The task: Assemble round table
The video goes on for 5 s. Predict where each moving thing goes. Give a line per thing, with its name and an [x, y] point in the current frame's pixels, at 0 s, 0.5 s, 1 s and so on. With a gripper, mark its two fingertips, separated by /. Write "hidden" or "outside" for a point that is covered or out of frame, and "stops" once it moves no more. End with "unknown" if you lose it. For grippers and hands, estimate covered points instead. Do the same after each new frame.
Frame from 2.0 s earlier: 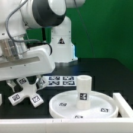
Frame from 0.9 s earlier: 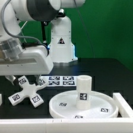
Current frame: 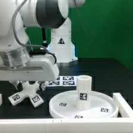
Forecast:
gripper: [21, 89]/[40, 90] [18, 89]/[37, 90] [19, 90]/[38, 90] [18, 90]/[37, 91] [22, 92]/[41, 93] [20, 92]/[39, 93] [19, 90]/[38, 91] [21, 90]/[39, 90] [19, 85]/[37, 85] [20, 83]/[37, 83] [20, 86]/[37, 86]

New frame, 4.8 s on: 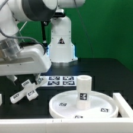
white cross-shaped table base: [29, 90] [29, 89] [29, 89] [30, 89] [30, 89] [33, 86] [42, 73] [48, 65] [61, 61] [85, 56] [84, 58]
gripper: [19, 84]/[36, 83] [21, 87]/[37, 87] [21, 88]/[38, 88] [22, 90]/[39, 90] [25, 90]/[38, 90] [25, 90]/[37, 90] [28, 74]/[42, 74] [44, 66]/[59, 66] [43, 57]/[60, 57] [76, 56]/[92, 57] [74, 57]/[90, 59]

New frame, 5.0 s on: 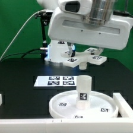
white cross-shaped table base: [84, 58] [86, 64] [88, 67] [88, 67] [88, 67] [89, 66] [87, 67] [85, 68] [85, 72] stops
gripper: [74, 57]/[90, 59] [77, 63]/[93, 65] [80, 68]/[96, 69] [78, 67]/[94, 69] [79, 68]/[94, 69] [80, 66]/[95, 68] [78, 67]/[94, 68] [77, 69]/[92, 70] [76, 73]/[91, 74] [73, 73]/[94, 74] [74, 69]/[96, 71]

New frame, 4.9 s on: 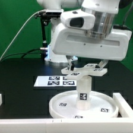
gripper: [73, 72]/[95, 74] [75, 68]/[97, 69] [72, 70]/[95, 69] [63, 72]/[87, 68] [74, 69]/[99, 66] [76, 70]/[100, 66] [74, 73]/[98, 70] [74, 72]/[97, 70] [73, 69]/[96, 67] [72, 74]/[95, 71] [76, 74]/[91, 72]

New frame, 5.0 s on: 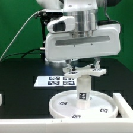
gripper: [76, 74]/[91, 72] [76, 74]/[92, 72] [77, 73]/[92, 74] [79, 72]/[91, 76] [76, 68]/[97, 71] [82, 61]/[106, 61] [80, 63]/[101, 61] [77, 66]/[95, 63] [77, 73]/[93, 69] [75, 75]/[92, 72] [77, 75]/[91, 73]

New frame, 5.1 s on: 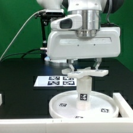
white cross-shaped table base: [85, 73] [84, 73] [84, 73] [84, 73] [84, 73] [84, 73] [84, 73] [84, 73] [84, 73] [83, 73] [77, 74]
white cylindrical table leg: [84, 93] [84, 93] [84, 93] [84, 93] [84, 93] [84, 93] [84, 93] [84, 93] [84, 93] [82, 93] [76, 94]
white round tabletop: [84, 107] [84, 107] [84, 107] [84, 107] [84, 107] [84, 107] [84, 107] [84, 107] [84, 108] [82, 108] [76, 108]
gripper: [76, 75]/[91, 74] [77, 74]/[93, 75] [80, 74]/[90, 76] [79, 73]/[90, 75] [76, 64]/[99, 63] [81, 64]/[105, 62] [79, 69]/[95, 65] [78, 70]/[92, 66] [75, 73]/[90, 68] [78, 72]/[87, 69] [83, 71]/[83, 71]

